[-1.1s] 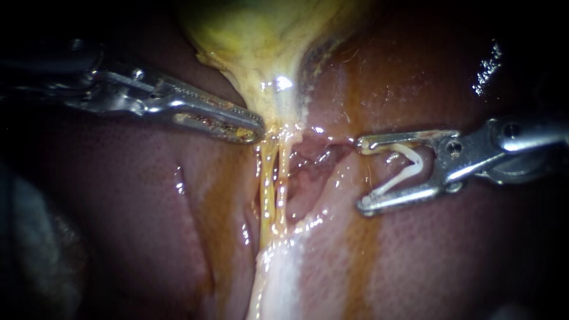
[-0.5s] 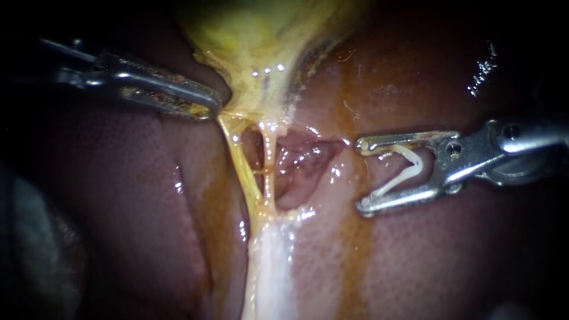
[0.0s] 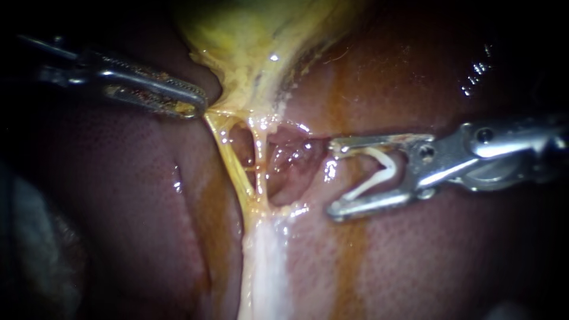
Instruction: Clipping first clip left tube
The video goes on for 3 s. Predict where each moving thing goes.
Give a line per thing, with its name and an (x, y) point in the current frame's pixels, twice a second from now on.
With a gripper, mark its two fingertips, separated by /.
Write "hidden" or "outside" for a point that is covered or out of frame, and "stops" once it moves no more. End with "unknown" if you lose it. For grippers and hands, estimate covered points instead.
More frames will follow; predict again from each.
white surgical clip: (370, 173) (289, 185) (273, 198) (257, 212) (243, 223) (239, 229) (234, 222)
left gripper: (207, 101)/(202, 114) (212, 103)/(206, 115) (214, 104)/(208, 115) (216, 104)/(211, 116) stops
right gripper: (331, 147)/(329, 212) (256, 159)/(246, 220) (241, 174)/(232, 233) (226, 188)/(218, 247) (213, 202)/(206, 259) (207, 211)/(200, 265) (201, 218)/(197, 239)

